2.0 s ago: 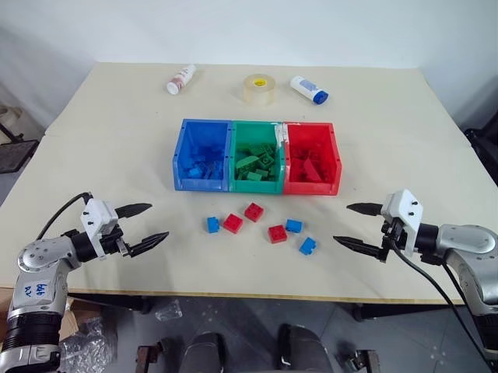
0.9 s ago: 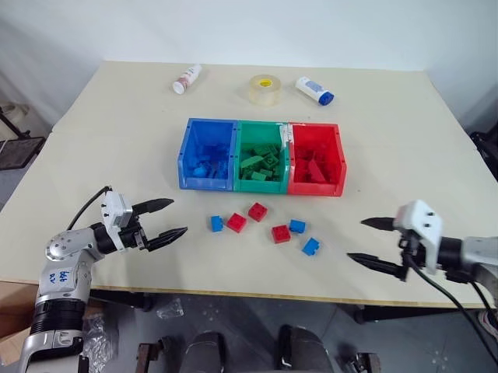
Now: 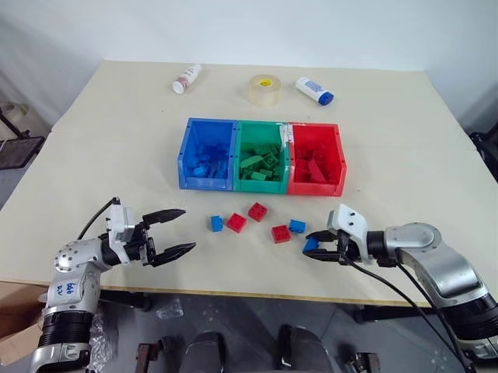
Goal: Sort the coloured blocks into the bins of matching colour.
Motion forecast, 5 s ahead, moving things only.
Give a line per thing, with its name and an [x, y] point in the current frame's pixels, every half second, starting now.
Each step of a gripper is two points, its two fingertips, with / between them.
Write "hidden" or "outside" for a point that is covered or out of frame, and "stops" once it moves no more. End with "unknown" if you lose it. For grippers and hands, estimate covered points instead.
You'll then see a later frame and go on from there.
blue block: [310, 246] [294, 210] [212, 148] [208, 156] [208, 159] [208, 159] [212, 159] [211, 159] stops
blue block: [297, 226] [296, 226] [289, 225] [290, 225] [292, 225] [292, 225] [295, 225] [293, 222] [282, 208] [216, 163] [206, 160]
left gripper: [186, 211]/[196, 244] [187, 213]/[191, 251] [195, 210]/[198, 248] [196, 208]/[201, 246] [195, 204]/[200, 241] [195, 200]/[201, 236] [201, 203]/[206, 239] [205, 214]/[208, 253] [203, 215]/[207, 254] [203, 214]/[207, 252] [202, 210]/[206, 248]
right gripper: [306, 237]/[303, 253] [291, 200]/[285, 216] [212, 138]/[204, 155] [222, 144]/[210, 174] [275, 179]/[259, 212] [343, 215]/[326, 244] [318, 214]/[306, 237] [296, 218]/[289, 228] [285, 204]/[278, 214] [221, 158]/[211, 171] [238, 172]/[228, 198]

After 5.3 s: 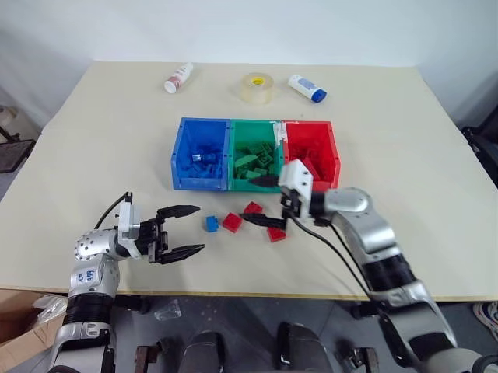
red block: [276, 233] [275, 233] [276, 232] [277, 232] [286, 193] [296, 163] [298, 157] stops
red block: [253, 211] [252, 211] [253, 211] [255, 211] [253, 211] [252, 211] [252, 211] [253, 211] [255, 211] [257, 210] [282, 189]
left gripper: [201, 208]/[205, 246] [202, 204]/[207, 240] [202, 199]/[208, 234] [206, 211]/[210, 248] [206, 212]/[210, 249] [208, 206]/[211, 244] [207, 207]/[210, 244] [203, 211]/[207, 247] [202, 211]/[205, 248] stops
right gripper: [248, 181]/[238, 214] [290, 201]/[278, 233] [321, 215]/[308, 245] [275, 218]/[268, 243] [279, 181]/[271, 200] [298, 147]/[280, 170] [323, 187]/[308, 216] [312, 215]/[301, 244] [275, 204]/[262, 232] [262, 202]/[252, 221] [285, 180]/[274, 194]

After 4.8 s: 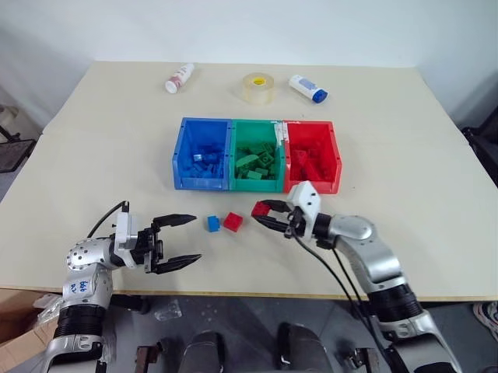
red block: [261, 210] [292, 167] [300, 151] [301, 150] [302, 150] [302, 150] [301, 150] [301, 150] [300, 150] [301, 150] [308, 151]
red block: [233, 221] [231, 222] [231, 222] [231, 222] [232, 222] [232, 223] [240, 215] [284, 169] [317, 145] [318, 146] [327, 147]
left gripper: [197, 218]/[202, 255] [202, 211]/[207, 248] [200, 208]/[204, 244] [195, 209]/[200, 246] [194, 213]/[199, 250] [194, 216]/[199, 253] [193, 215]/[199, 253] [194, 212]/[199, 248] [196, 206]/[201, 243] [179, 213]/[192, 246] [173, 219]/[189, 248]
right gripper: [259, 201]/[252, 216] [301, 156]/[282, 177] [324, 181]/[307, 211] [305, 207]/[294, 239] [260, 205]/[248, 236] [231, 209]/[222, 236] [237, 205]/[233, 220] [284, 157]/[274, 174] [314, 127]/[289, 153] [320, 207]/[314, 241] [318, 207]/[312, 241]

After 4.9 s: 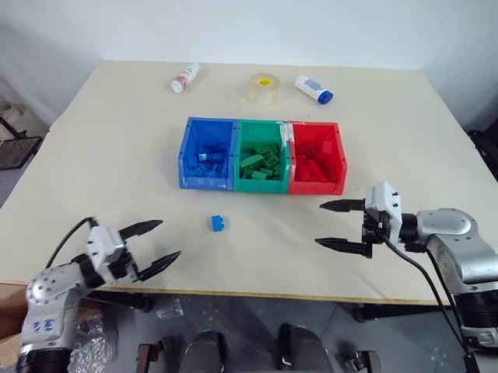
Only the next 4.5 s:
blue block: [218, 223] [220, 223] [221, 213] [218, 211] [218, 211] [220, 210] [216, 194] [209, 168] [201, 158] [193, 157]
left gripper: [163, 221]/[181, 252] [211, 207]/[222, 232] [218, 206]/[222, 213] [216, 195]/[217, 198] [204, 201]/[218, 225] [212, 201]/[230, 225] [216, 184]/[232, 205] [212, 157]/[226, 173] [204, 144]/[222, 164] [173, 168]/[193, 194]
right gripper: [319, 206]/[314, 240] [312, 209]/[305, 242] [313, 208]/[305, 242] [314, 201]/[304, 234] [321, 204]/[312, 238] [321, 209]/[312, 242] [325, 207]/[314, 240] [330, 198]/[317, 231] [331, 189]/[318, 222] [331, 183]/[321, 215]

